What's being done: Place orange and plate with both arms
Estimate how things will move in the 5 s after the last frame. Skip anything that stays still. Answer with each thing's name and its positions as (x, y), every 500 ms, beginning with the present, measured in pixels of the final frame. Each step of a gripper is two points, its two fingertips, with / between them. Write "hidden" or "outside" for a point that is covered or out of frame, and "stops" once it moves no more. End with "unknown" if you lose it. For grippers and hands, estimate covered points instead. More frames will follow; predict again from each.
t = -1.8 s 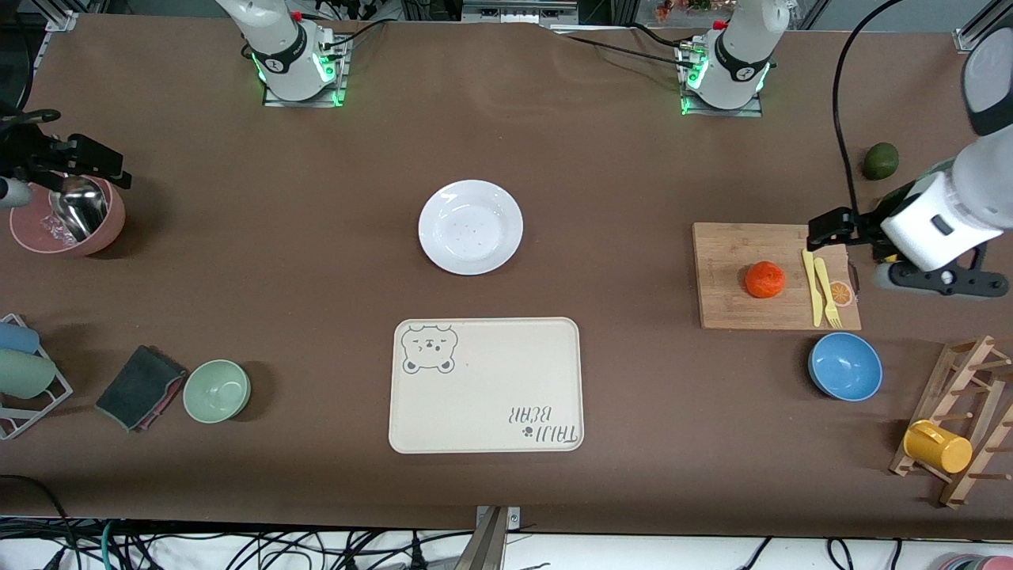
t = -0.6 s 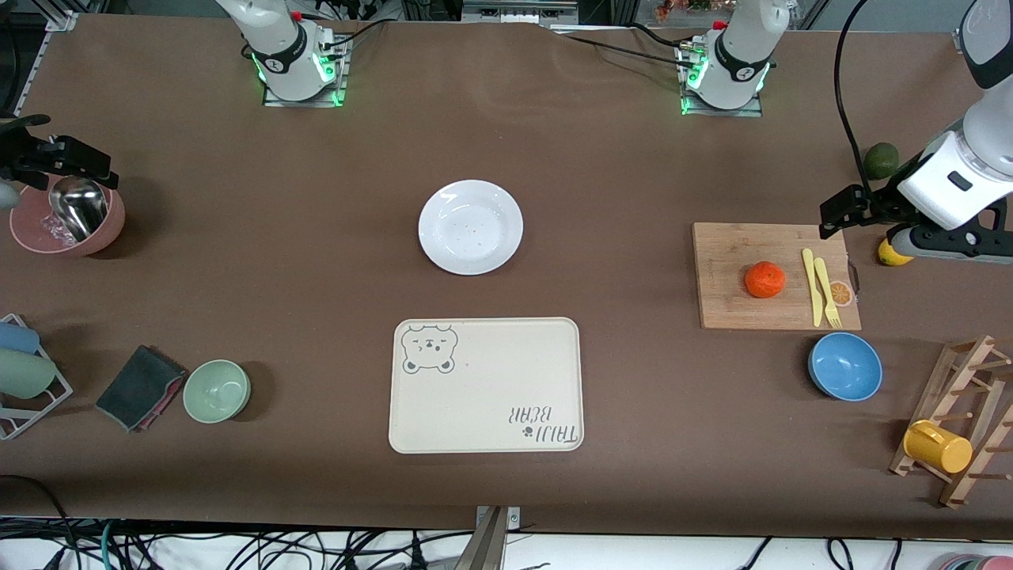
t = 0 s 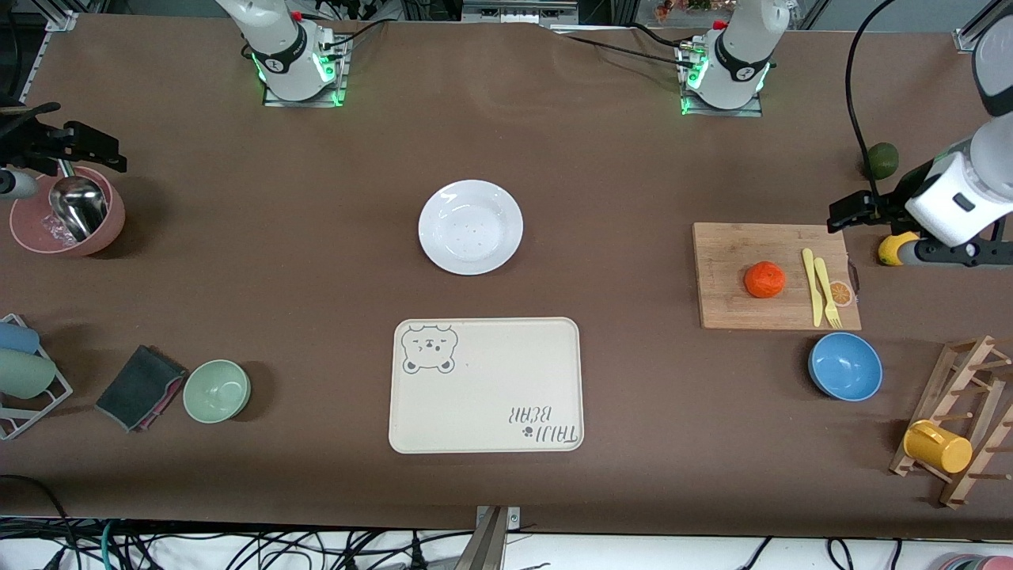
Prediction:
orange: (765, 280) (765, 280) (765, 280) (755, 277) (744, 273) hidden hidden hidden (476, 215) stops
robot's left gripper: (831, 226)/(890, 229) (796, 271)/(847, 272) (759, 283)/(803, 285) (742, 280)/(783, 283) (739, 277)/(771, 280) (631, 247)/(665, 248) (500, 225)/(531, 220) (458, 216)/(488, 211) (474, 235)/(515, 226) (575, 260)/(624, 258) (727, 267)/(786, 263)
robot's right gripper: (59, 170)/(122, 166) (71, 170)/(127, 164) (70, 171)/(127, 165) (70, 167)/(129, 162) (107, 168)/(168, 159) (102, 173)/(163, 165) (106, 172)/(167, 163) (138, 176)/(196, 161) (213, 199)/(261, 182) (311, 213)/(350, 197) (376, 206)/(408, 193)

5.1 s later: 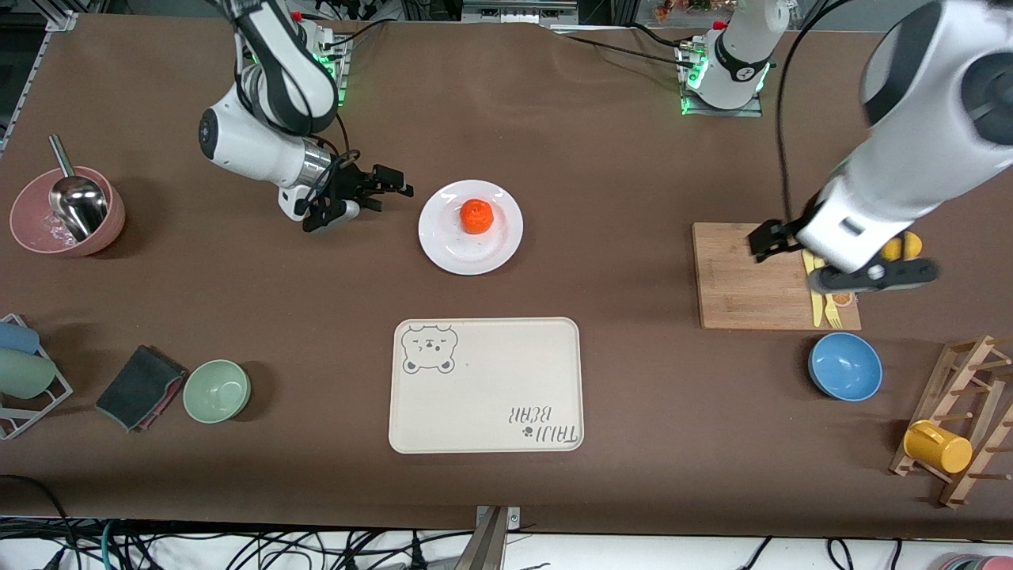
orange: (476, 215) (476, 215) (476, 215) (476, 215) (476, 209) (479, 212) (491, 248) (491, 288) (492, 328) (492, 344) (492, 349)
white plate: (470, 226) (470, 226) (470, 226) (471, 226) (473, 222) (475, 231) (483, 268) (483, 309) (483, 349) (483, 364) (483, 368)
robot's left gripper: (759, 255)/(821, 250) (829, 218)/(894, 215) (812, 208)/(876, 207) stops
robot's right gripper: (382, 207)/(411, 193) (400, 213)/(424, 200) (426, 211)/(445, 200) (434, 218)/(444, 212) (439, 222)/(442, 221) (440, 230)/(442, 229) (450, 257)/(452, 257) (441, 294)/(443, 294) (445, 339)/(448, 339) (449, 360)/(452, 360) (440, 358)/(451, 360)

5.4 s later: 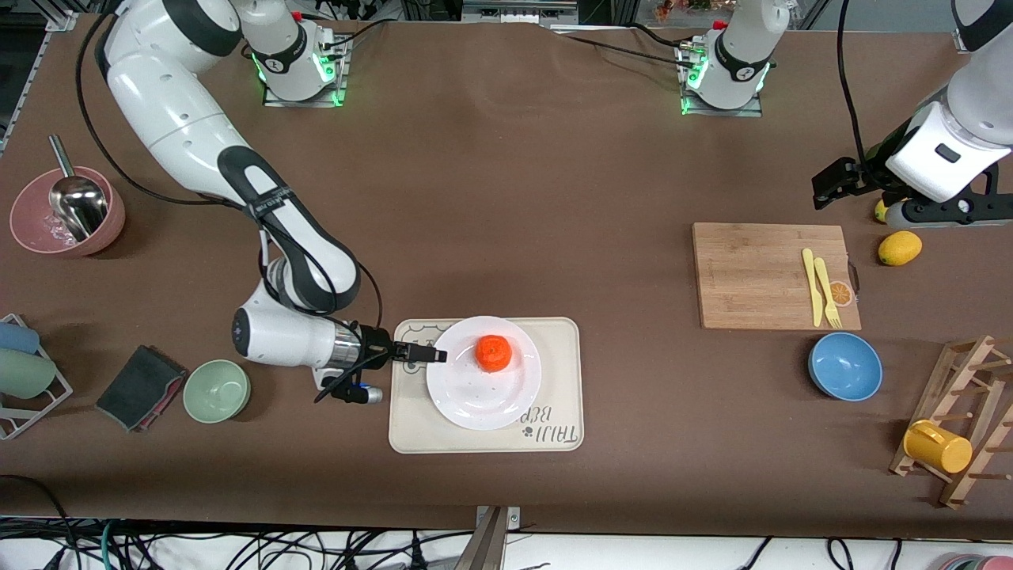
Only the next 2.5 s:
robot's right gripper: (418, 354)/(445, 357) (356, 325)/(392, 321) (226, 232)/(279, 222) (161, 180)/(223, 174) (151, 179)/(214, 173) (147, 177)/(210, 172)

